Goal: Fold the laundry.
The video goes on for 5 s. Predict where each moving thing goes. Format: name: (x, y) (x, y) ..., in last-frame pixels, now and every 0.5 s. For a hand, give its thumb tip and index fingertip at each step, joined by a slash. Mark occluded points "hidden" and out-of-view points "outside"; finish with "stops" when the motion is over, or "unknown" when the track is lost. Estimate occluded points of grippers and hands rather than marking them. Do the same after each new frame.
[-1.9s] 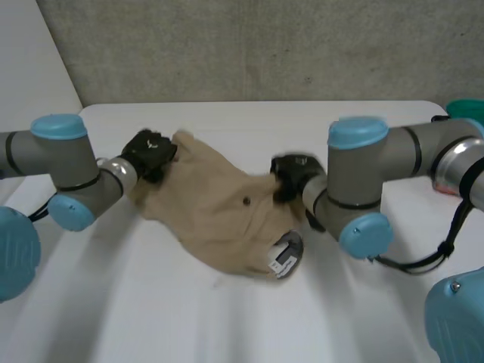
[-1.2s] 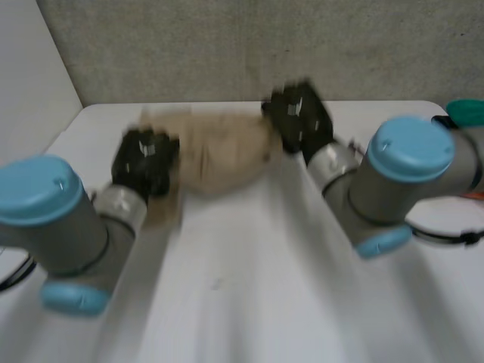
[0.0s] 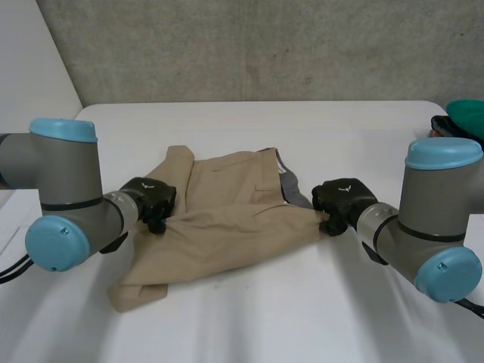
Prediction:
khaki shorts: (218, 223) (245, 210) (261, 196) (262, 173) (267, 194) (273, 265) (272, 268) (271, 272) (273, 246) (276, 214) (298, 218)
left black robot hand: (160, 228)/(169, 215) (145, 186)/(154, 172) (152, 150)/(162, 136) (168, 187)/(179, 168) (174, 257)/(185, 237) (167, 353)/(180, 335) (176, 354)/(190, 335) (185, 355)/(200, 334) (203, 255)/(216, 227) (224, 130)/(234, 92) (214, 157)/(230, 93)
right black robot hand: (327, 228)/(318, 209) (350, 185)/(337, 167) (353, 163)/(340, 145) (343, 184)/(330, 165) (350, 240)/(336, 221) (376, 326)/(359, 310) (382, 324)/(365, 307) (387, 322)/(370, 305) (380, 254)/(364, 219) (371, 169)/(355, 112) (409, 193)/(396, 158)

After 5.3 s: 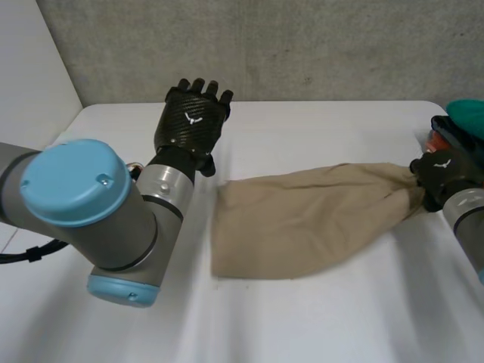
khaki shorts: (310, 219) (289, 225) (280, 230) (278, 232) (270, 231) (315, 170) (409, 58) (448, 57) (467, 99) (476, 119) hidden
left black robot hand: (209, 171)/(228, 94) (208, 142)/(223, 57) (231, 186)/(243, 112) (248, 204)/(265, 134) (268, 187)/(318, 104) (292, 184)/(369, 83) (296, 148)/(377, 25) (296, 147)/(375, 22) (294, 160)/(368, 41) (266, 124)/(293, 24) (187, 111)/(179, 14)
right black robot hand: (429, 206)/(417, 181) (339, 191)/(316, 131) (311, 207)/(287, 142) (329, 219)/(306, 160) (311, 237)/(285, 172) (339, 196)/(317, 140) (429, 69)/(415, 34) outside outside outside (403, 140)/(407, 56)

